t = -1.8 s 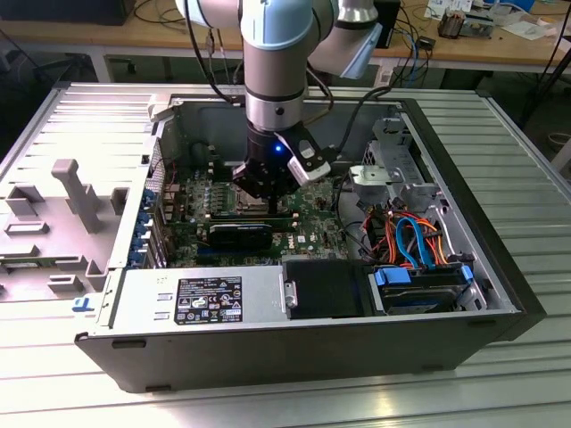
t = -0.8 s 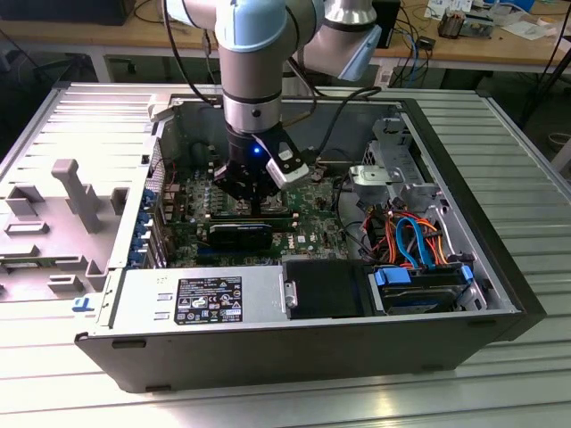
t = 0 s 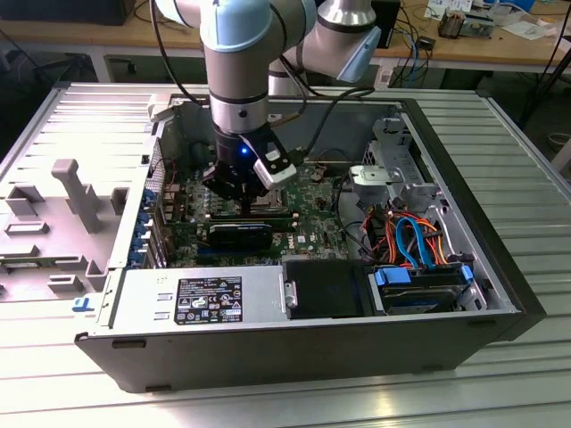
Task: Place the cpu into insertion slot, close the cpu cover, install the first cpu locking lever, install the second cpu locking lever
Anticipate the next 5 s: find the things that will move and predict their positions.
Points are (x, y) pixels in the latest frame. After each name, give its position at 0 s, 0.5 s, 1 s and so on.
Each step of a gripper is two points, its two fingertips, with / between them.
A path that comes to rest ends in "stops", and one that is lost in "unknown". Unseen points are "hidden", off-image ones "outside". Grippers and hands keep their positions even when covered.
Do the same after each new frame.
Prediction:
gripper: (244, 212)/(244, 212) (234, 212)/(233, 212) (231, 208)/(230, 208) (230, 209)/(230, 209) (230, 207)/(230, 207) (230, 210)/(230, 210) stops

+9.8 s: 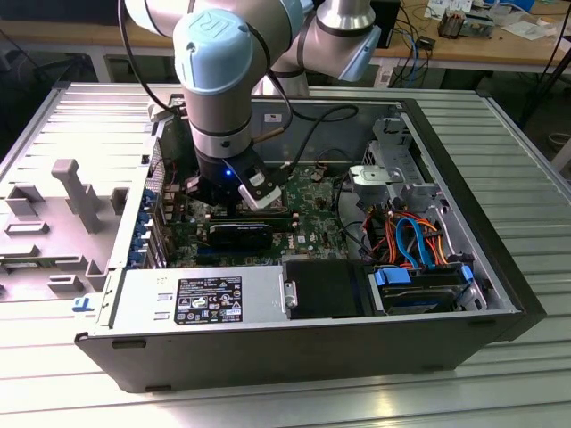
gripper: (232, 211)/(232, 211) (232, 211)/(232, 211) (234, 211)/(233, 211) (238, 208)/(237, 208) (244, 202)/(243, 202) (249, 199)/(248, 199) (253, 201)/(252, 201) (257, 200)/(257, 200) (260, 196)/(260, 196) (261, 191)/(260, 191) (261, 189)/(260, 189)

